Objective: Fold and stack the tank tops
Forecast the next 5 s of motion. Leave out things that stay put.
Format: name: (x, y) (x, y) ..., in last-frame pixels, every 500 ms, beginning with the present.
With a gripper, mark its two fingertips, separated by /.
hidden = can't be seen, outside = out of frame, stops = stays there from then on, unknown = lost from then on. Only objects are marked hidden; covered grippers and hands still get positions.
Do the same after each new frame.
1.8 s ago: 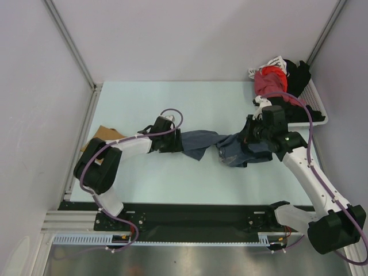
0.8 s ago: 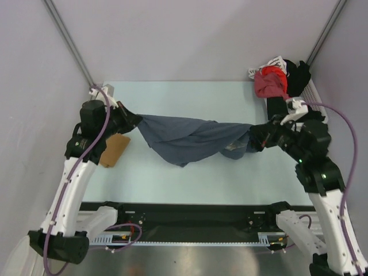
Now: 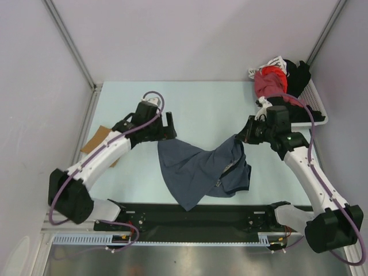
blue printed tank top: (202, 170) (202, 170) (202, 170) (201, 171) (207, 158) (204, 139) (198, 166) (195, 169) (191, 148) (189, 137) (189, 138)
robot's left gripper: (157, 137)/(176, 135) (179, 188)/(194, 196) (188, 196)/(197, 203) (189, 198)/(189, 198) (173, 166)/(173, 166) (128, 120)/(128, 120) (98, 130)/(98, 130) (148, 107)/(148, 107) (156, 95)/(156, 95) (136, 102)/(152, 94) (146, 132)/(164, 128)
robot's right gripper: (237, 136)/(237, 136) (235, 143)/(235, 143) (233, 148)/(233, 148) (235, 146)/(235, 146) (242, 132)/(242, 132) (267, 111)/(267, 111) (294, 138)/(294, 138) (232, 104)/(232, 104) (223, 87)/(223, 87) (227, 103)/(234, 105) (240, 122)/(254, 125)

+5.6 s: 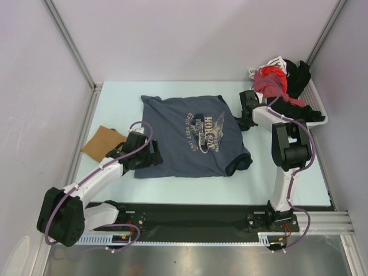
robot's left gripper: (144, 164)/(162, 160) (140, 170)/(158, 164) (135, 170)/(151, 161) (134, 173)/(149, 164) (138, 178)/(151, 169) (144, 173)/(144, 173) (136, 170)/(136, 170) (135, 171)/(135, 171) stops
robot's right gripper: (250, 124)/(250, 124) (265, 91)/(279, 95) (256, 115)/(275, 121) (246, 142)/(254, 144) (228, 163)/(238, 164) (231, 170)/(232, 170) (227, 170)/(241, 173) (235, 157)/(250, 165) (248, 152)/(256, 158) (263, 147)/(270, 154) (244, 159)/(255, 164)

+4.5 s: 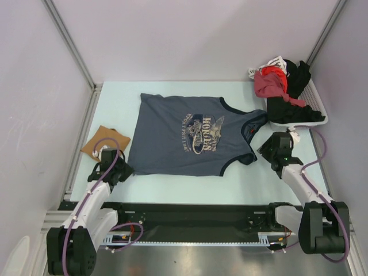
robot's left gripper: (132, 170)/(132, 170) (132, 170)/(132, 170) (130, 168)/(130, 168) (131, 168)/(131, 168) (132, 167)/(132, 167) (132, 167)/(132, 167) (131, 167)/(131, 167) (131, 168)/(132, 167) (125, 175)/(135, 164) (126, 177)/(130, 171) (130, 179)/(135, 172)
robot's right gripper: (261, 148)/(268, 154) (243, 160)/(255, 164) (259, 152)/(259, 152) (273, 142)/(289, 151) (260, 153)/(276, 162) (221, 158)/(230, 159) (214, 165)/(215, 165) (222, 174)/(222, 174) (229, 182)/(231, 182) stops

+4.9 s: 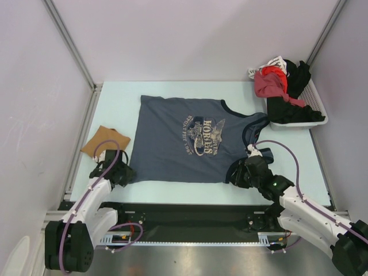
robot's left gripper: (130, 179)/(134, 174) (133, 175)/(133, 175) (130, 169)/(130, 169) (131, 169)/(131, 169) (131, 169)/(131, 169) (129, 159)/(129, 159) (133, 145)/(133, 145) (134, 166)/(140, 161) (133, 169)/(140, 163) (134, 170)/(139, 167) (138, 169)/(138, 169)
robot's right gripper: (230, 179)/(231, 180) (230, 180)/(231, 180) (231, 172)/(231, 172) (224, 175)/(233, 176) (224, 179)/(224, 179) (228, 161)/(228, 161) (230, 149)/(230, 149) (228, 151)/(228, 151) (228, 151)/(228, 151) (228, 151)/(228, 151) (228, 155)/(228, 155)

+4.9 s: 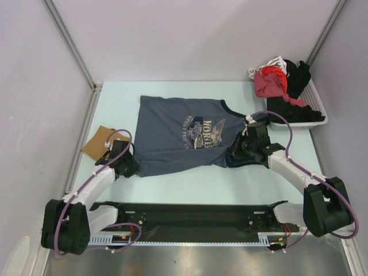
robot's left gripper: (138, 170)/(138, 170) (138, 169)/(138, 169) (129, 170)/(129, 170) (123, 171)/(123, 171) (127, 162)/(127, 162) (126, 150)/(126, 150) (130, 138)/(130, 138) (133, 137)/(135, 135) (128, 135)/(140, 126) (134, 167)/(150, 158) (136, 173)/(148, 161)
robot's right gripper: (228, 152)/(228, 152) (228, 172)/(228, 172) (232, 176)/(232, 176) (234, 176)/(235, 176) (232, 158)/(232, 158) (229, 145)/(230, 146) (229, 136)/(230, 136) (227, 135)/(231, 137) (227, 137)/(238, 140) (234, 163)/(244, 170) (236, 158)/(243, 167)

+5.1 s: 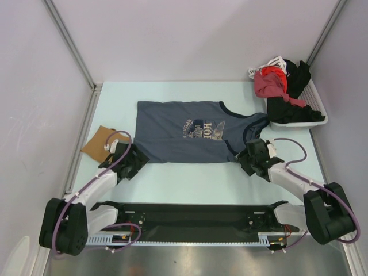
blue printed tank top: (195, 133) (195, 133) (195, 135) (198, 146) stops
robot's left gripper: (137, 171)/(148, 160) (139, 162)/(144, 156) (134, 161)/(134, 161) (134, 173)/(134, 173) (117, 170)/(131, 155) (133, 129)/(148, 120) (139, 112)/(153, 106) (139, 117)/(152, 112) (139, 115)/(152, 110) (145, 113)/(147, 112) (145, 113)/(146, 113)
robot's right gripper: (236, 157)/(243, 166) (242, 151)/(246, 157) (250, 155)/(250, 155) (255, 173)/(255, 174) (257, 152)/(267, 161) (230, 118)/(239, 120) (223, 107)/(231, 109) (220, 115)/(228, 116) (223, 115)/(226, 116) (226, 115)/(226, 115) (228, 114)/(228, 114)

